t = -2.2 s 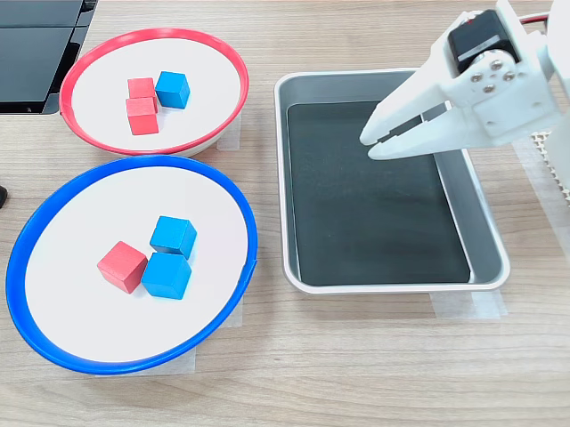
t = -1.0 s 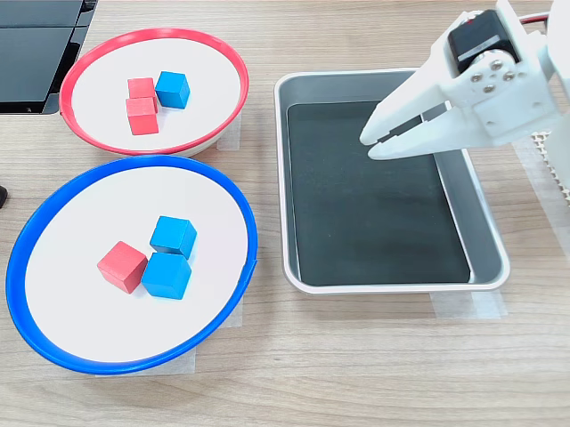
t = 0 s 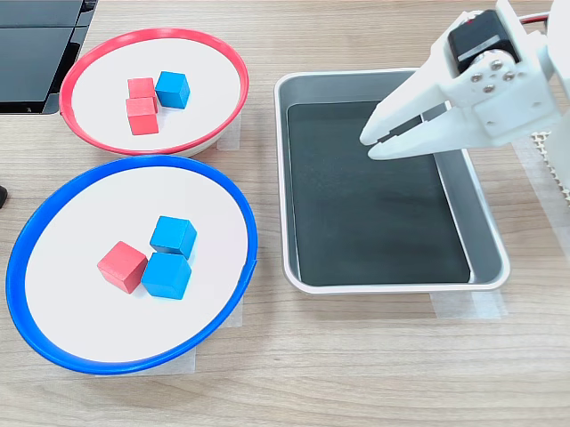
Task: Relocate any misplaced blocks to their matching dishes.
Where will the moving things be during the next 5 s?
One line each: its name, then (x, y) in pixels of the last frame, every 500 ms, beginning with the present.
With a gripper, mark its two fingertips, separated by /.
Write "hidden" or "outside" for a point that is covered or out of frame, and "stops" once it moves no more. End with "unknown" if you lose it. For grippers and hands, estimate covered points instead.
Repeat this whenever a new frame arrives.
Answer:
white robot gripper: (363, 141)/(371, 155) (360, 141)/(368, 155) (297, 62)/(308, 77) (237, 67)/(248, 73) (190, 66)/(200, 64) (188, 51)/(201, 43) (167, 68)/(193, 52) (160, 89)/(197, 74) (161, 97)/(193, 77) (161, 106)/(190, 80) (164, 110)/(184, 83)

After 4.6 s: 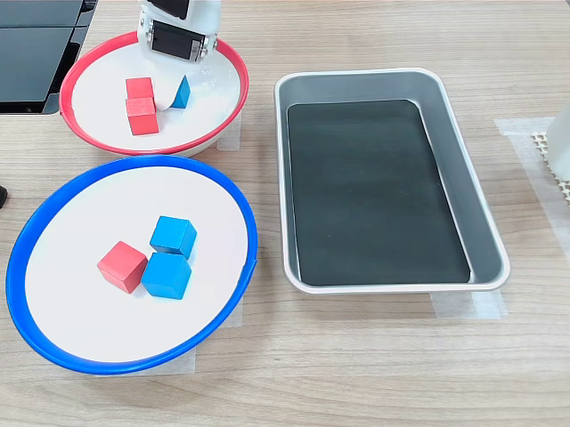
blue cube: (173, 90) (173, 90) (173, 91) (169, 78) (165, 75) (177, 141) (189, 208) (199, 261) stops
white robot gripper: (161, 108)/(189, 81) (165, 111)/(183, 83) (169, 113)/(178, 85) (162, 97)/(174, 74) (154, 93)/(170, 72) (169, 160)/(182, 135) (185, 226)/(194, 198) (187, 277)/(197, 244) (132, 263)/(161, 222) (92, 271)/(139, 235) (92, 282)/(134, 253)

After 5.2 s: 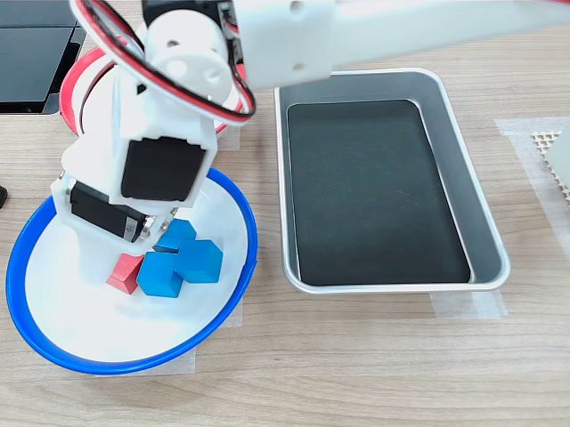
red cube: (126, 270) (128, 240) (131, 211) (152, 91) (183, 93) (182, 97) (180, 101) stops
white robot gripper: (100, 282)/(134, 256) (104, 256)/(134, 229) (109, 230)/(135, 201) (140, 112)/(159, 85) (179, 116)/(190, 88) (204, 106)/(214, 82) (229, 97)/(239, 77) (255, 88)/(264, 71) (328, 133)/(340, 126) (349, 119)/(358, 135) (362, 140)/(371, 154)

